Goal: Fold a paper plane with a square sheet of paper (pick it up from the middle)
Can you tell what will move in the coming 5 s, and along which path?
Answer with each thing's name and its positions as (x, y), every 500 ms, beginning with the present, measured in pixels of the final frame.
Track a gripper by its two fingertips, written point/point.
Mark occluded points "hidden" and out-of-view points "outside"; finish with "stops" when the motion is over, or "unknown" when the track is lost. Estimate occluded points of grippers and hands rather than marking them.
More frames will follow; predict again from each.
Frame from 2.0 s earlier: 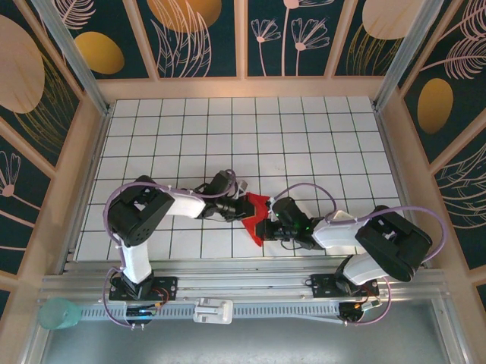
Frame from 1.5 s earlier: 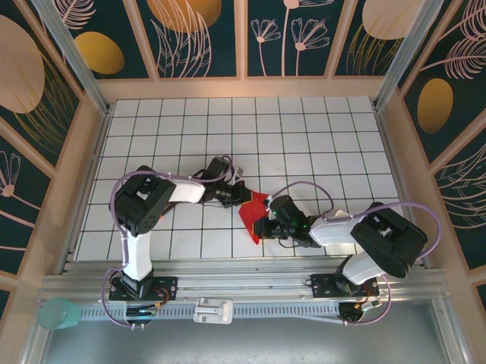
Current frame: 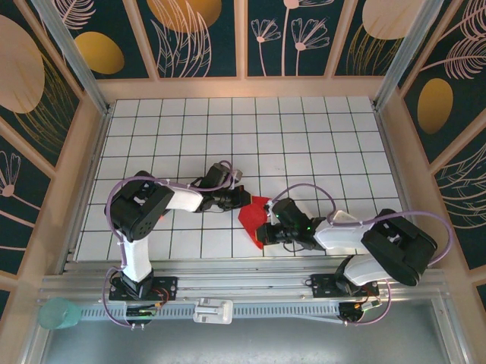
red folded paper: (256, 217) (255, 217) (255, 216) (255, 215) (256, 214) (260, 209) (264, 201) (263, 202) (261, 210) (259, 217) (258, 218)
robot's left gripper: (250, 201)/(250, 201) (250, 201)/(251, 201) (248, 190)/(255, 188) (248, 211)/(261, 210) (255, 209)/(260, 209) (263, 202)/(264, 202) (256, 188)/(256, 188) (256, 198)/(257, 197) (245, 201)/(253, 199) (256, 214)/(273, 217) (255, 213)/(263, 215)
robot's right gripper: (257, 236)/(257, 236) (259, 242)/(259, 242) (276, 216)/(277, 216) (282, 213)/(285, 214) (285, 211)/(288, 212) (287, 209)/(290, 210) (287, 200)/(294, 201) (277, 199)/(283, 201) (275, 198)/(280, 200) (297, 196)/(304, 198) (299, 199)/(305, 202)

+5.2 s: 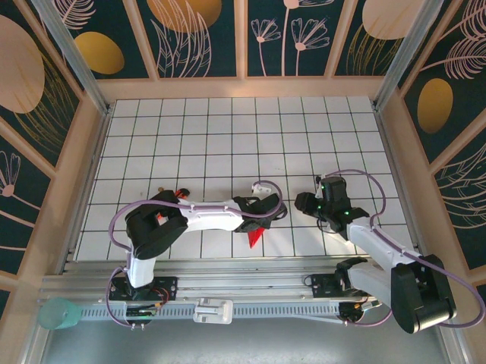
red folded paper: (258, 217) (255, 191) (259, 189) (259, 189) (265, 188) (265, 196) (262, 205) (256, 205) (251, 205) (252, 204) (257, 202)
robot's left gripper: (256, 211)/(260, 212) (245, 189)/(245, 189) (251, 187)/(251, 187) (251, 188)/(251, 188) (254, 185)/(254, 184) (263, 194)/(263, 194) (251, 206)/(253, 201) (236, 205)/(245, 196) (239, 216)/(250, 210) (244, 218)/(250, 215) (251, 213)/(256, 212)
robot's right gripper: (298, 200)/(304, 203) (280, 196)/(289, 199) (256, 200)/(266, 201) (261, 194)/(271, 196) (287, 183)/(297, 190) (291, 186)/(303, 191) (291, 187)/(302, 193) (285, 194)/(296, 199) (270, 210)/(279, 212) (261, 218)/(266, 219) (274, 206)/(279, 208)

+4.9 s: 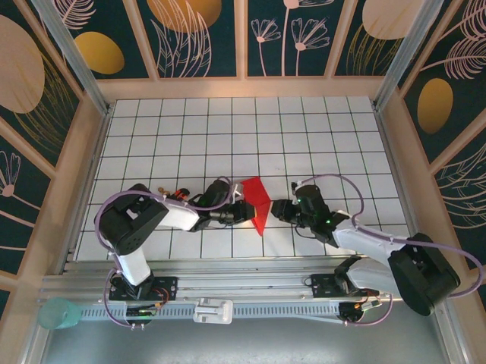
robot's left gripper: (252, 215)/(256, 214) (241, 205)/(249, 204) (237, 194)/(239, 193) (247, 197)/(248, 197) (256, 196)/(257, 196) (258, 199)/(259, 199) (258, 199)/(259, 199) (256, 196)/(262, 198) (245, 190)/(254, 194) (256, 206)/(257, 206) (253, 208)/(253, 208)
robot's right gripper: (273, 207)/(277, 208) (264, 214)/(268, 215) (253, 213)/(254, 213) (251, 214)/(252, 214) (273, 195)/(280, 197) (274, 205)/(282, 209) (272, 204)/(275, 206) (276, 203)/(276, 203) (277, 204)/(277, 204) (280, 204)/(283, 206) (271, 203)/(278, 206)

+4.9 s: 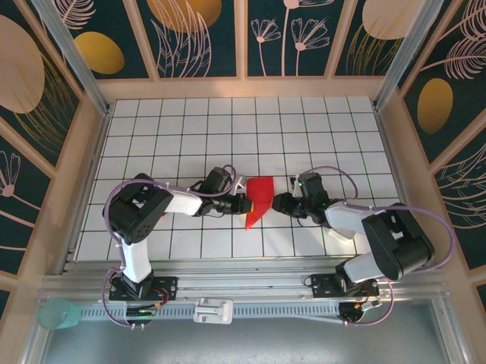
red folded paper: (259, 198) (259, 199) (259, 199) (259, 200) (260, 202) (261, 204) (262, 205) (263, 206) (262, 207) (260, 209) (257, 210)
robot's left gripper: (252, 208)/(253, 208) (252, 208)/(254, 208) (251, 205)/(262, 212) (249, 206)/(260, 214) (254, 205)/(258, 209) (257, 210)/(258, 210) (261, 211)/(261, 212) (261, 212)/(261, 212) (261, 215)/(261, 215) stops
robot's right gripper: (273, 204)/(279, 206) (270, 201)/(271, 201) (266, 199)/(266, 199) (266, 199)/(266, 199) (266, 201)/(266, 201) (268, 201)/(270, 204) (287, 192)/(290, 197) (286, 195)/(291, 198) (281, 196)/(286, 198) (276, 198)/(281, 200) (268, 201)/(271, 202)

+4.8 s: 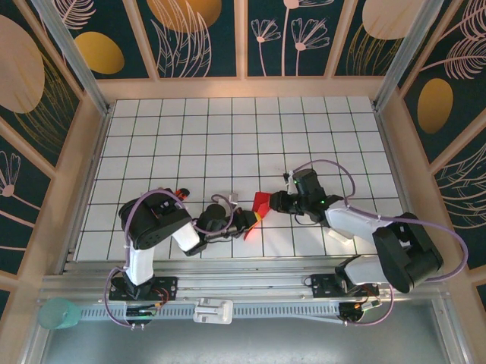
robot's left gripper: (259, 218)/(260, 218) (255, 218)/(255, 218) (251, 219)/(251, 218) (249, 218)/(250, 218) (249, 219)/(249, 218) (245, 217)/(249, 211) (243, 222)/(250, 221) (240, 230)/(245, 229) (241, 230)/(244, 230) (244, 237)/(247, 237) (243, 237)/(246, 237)
robot's right gripper: (270, 202)/(274, 203) (262, 203)/(264, 203) (257, 205)/(259, 205) (254, 206)/(256, 205) stops

